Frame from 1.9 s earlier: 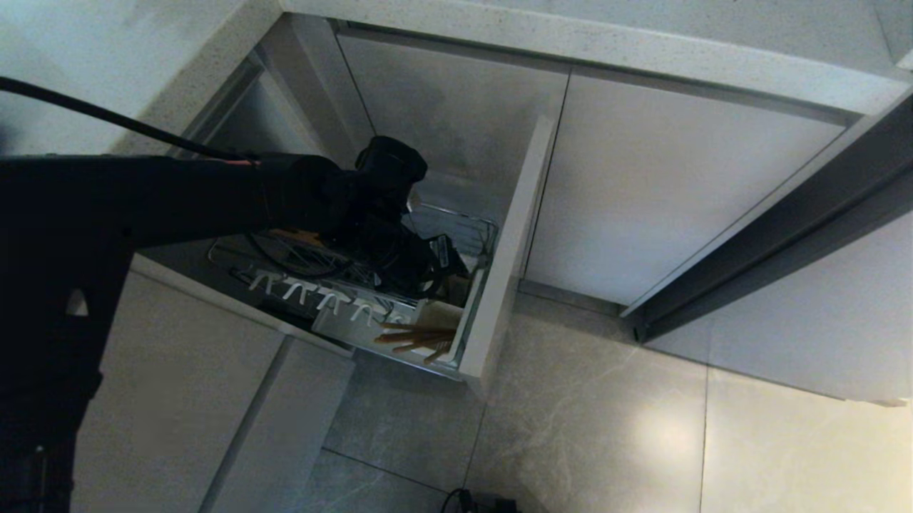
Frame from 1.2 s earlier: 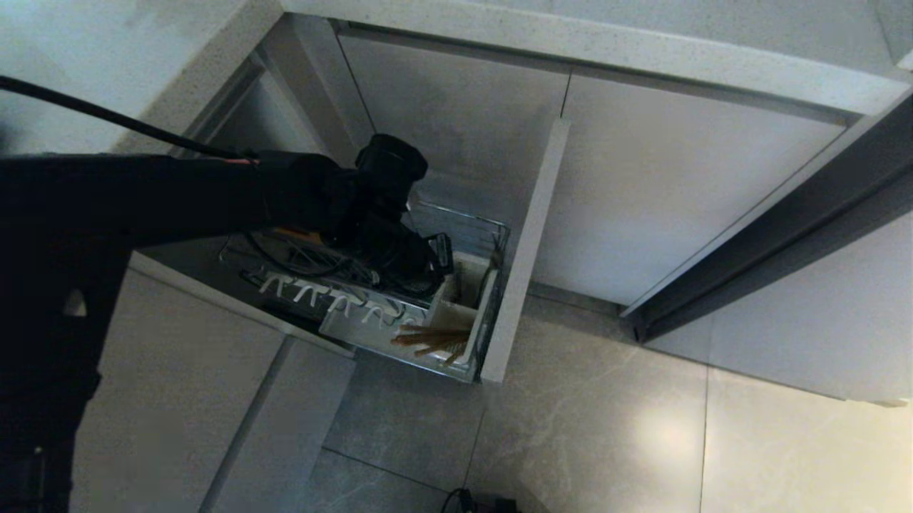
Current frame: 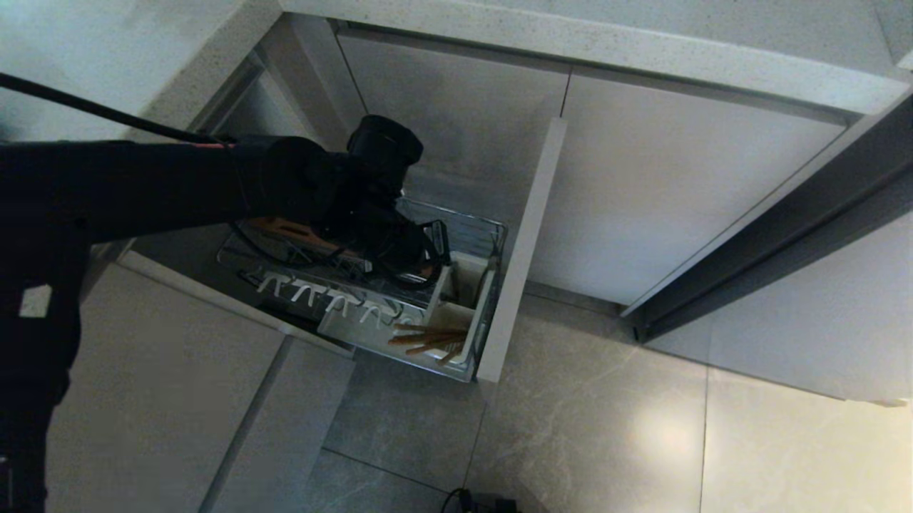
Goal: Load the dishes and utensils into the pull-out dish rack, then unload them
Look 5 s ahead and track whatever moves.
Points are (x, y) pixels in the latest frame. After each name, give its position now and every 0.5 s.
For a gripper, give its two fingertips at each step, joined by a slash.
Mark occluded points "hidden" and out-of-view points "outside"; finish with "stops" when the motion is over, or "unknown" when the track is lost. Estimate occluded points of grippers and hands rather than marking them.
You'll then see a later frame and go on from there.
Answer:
robot's left gripper: (421, 267)/(449, 261) (428, 271)/(479, 262) (431, 275)/(489, 266) (438, 274)/(478, 267) (458, 272)/(460, 272) (456, 270)/(457, 270) (444, 255)/(445, 255) (423, 247)/(459, 241) (410, 265)/(469, 258) (413, 275)/(479, 269) (415, 277)/(483, 271)

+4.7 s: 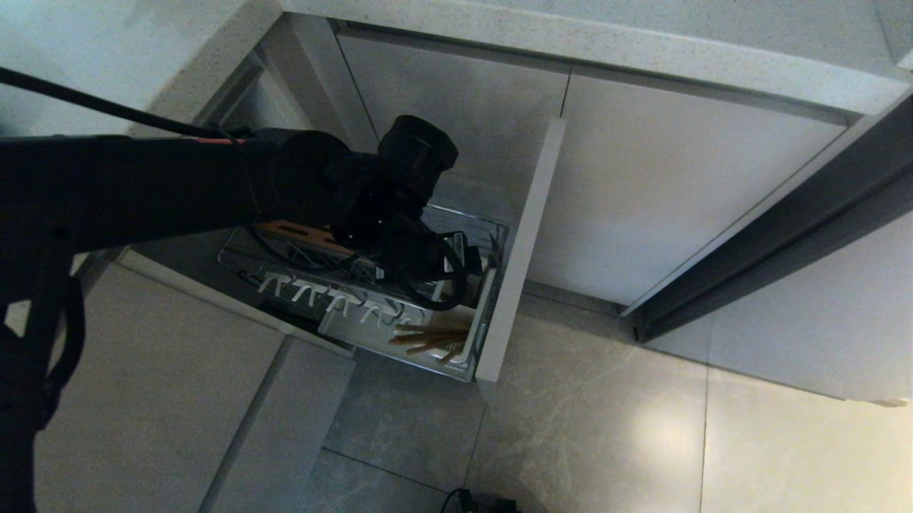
robot's left gripper: (414, 277)/(481, 271) (418, 272)/(486, 266) (431, 255)/(498, 249) (440, 252)/(505, 250) (439, 255)/(503, 255) (438, 253)/(502, 253) (441, 252)/(505, 253) (443, 251)/(508, 251) (440, 245)/(504, 254) (442, 235)/(503, 254) (439, 207)/(493, 241)

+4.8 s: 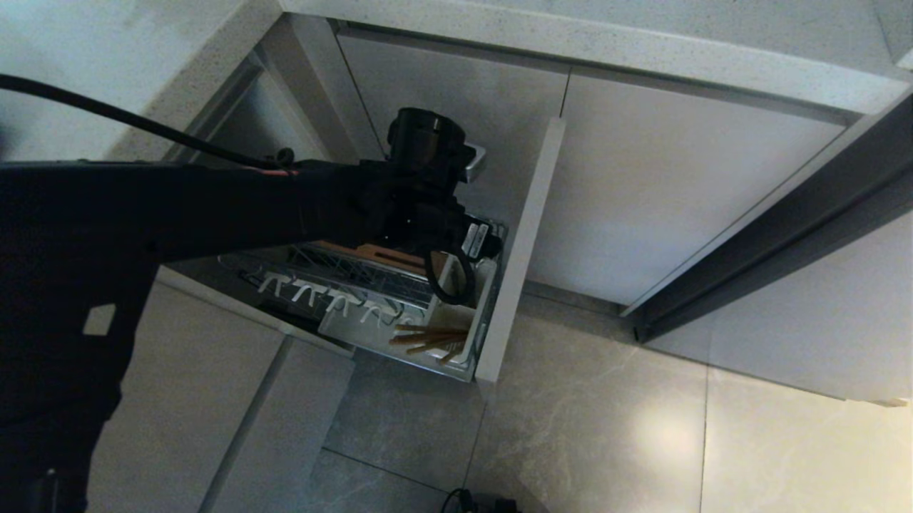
robot's left gripper: (442, 218)/(500, 245) (444, 200)/(491, 244) (471, 212)/(509, 258) (463, 218)/(497, 265) (462, 223)/(492, 270) (464, 225)/(495, 272) (470, 224)/(500, 270) (467, 224)/(498, 269) (465, 225)/(497, 269) (472, 235)/(489, 257) (480, 244)/(481, 246)

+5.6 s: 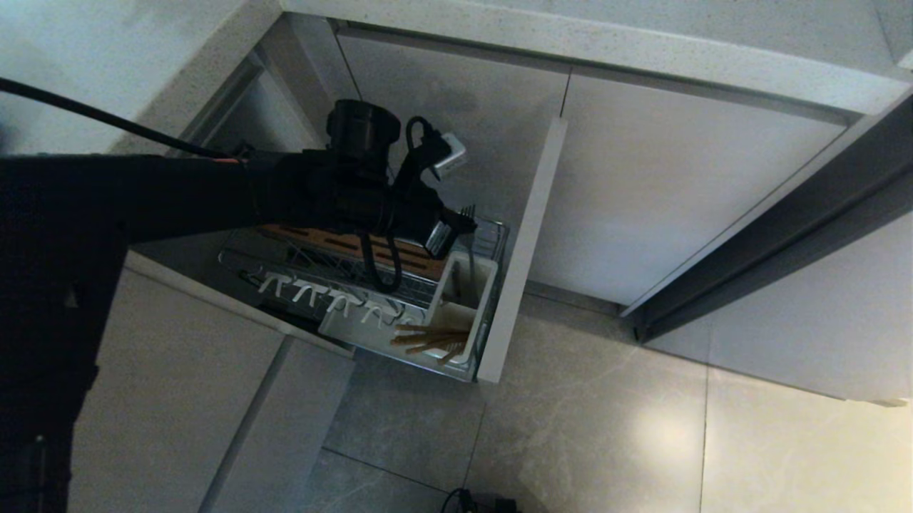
metal fork: (472, 249) (456, 207) (420, 136) (325, 59) hidden hidden hidden hidden hidden hidden hidden
robot's left gripper: (475, 224)/(476, 225) (456, 167)/(457, 168) (416, 84)/(417, 85) outside outside outside stops

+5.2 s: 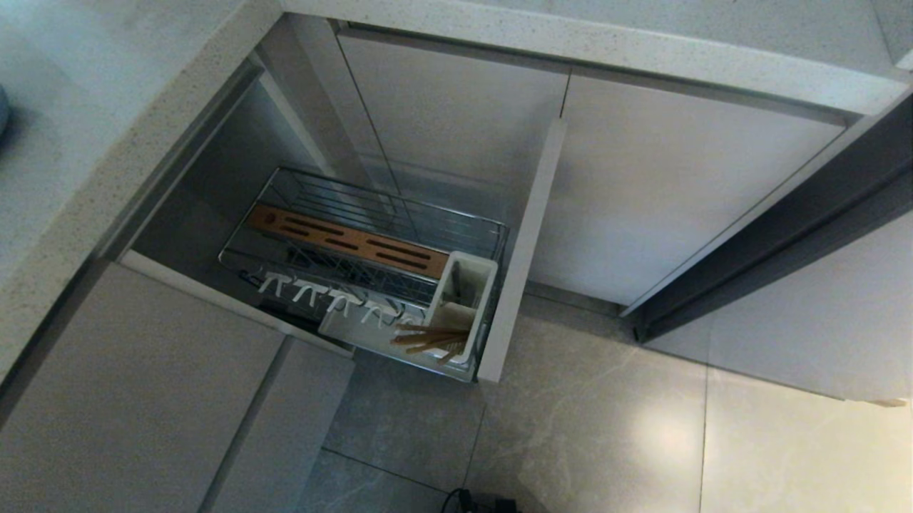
blue plate: (1, 111) (13, 111) (24, 111) (26, 111) (26, 111) (26, 111) (26, 111) (26, 111) (26, 111) (24, 106) (23, 104)

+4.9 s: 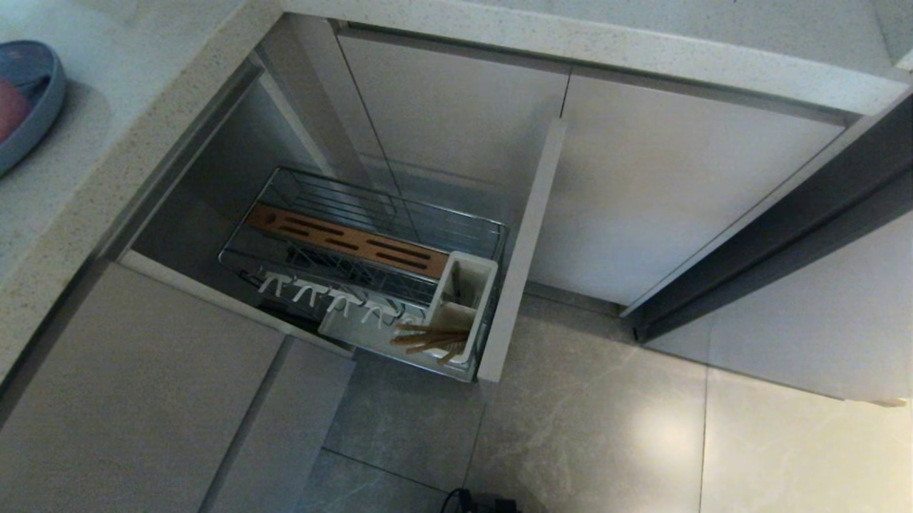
robot's left gripper: outside outside outside outside outside outside outside (105, 267)/(106, 266) (226, 308)/(228, 307) (331, 327)/(332, 326) (353, 346)/(391, 334)

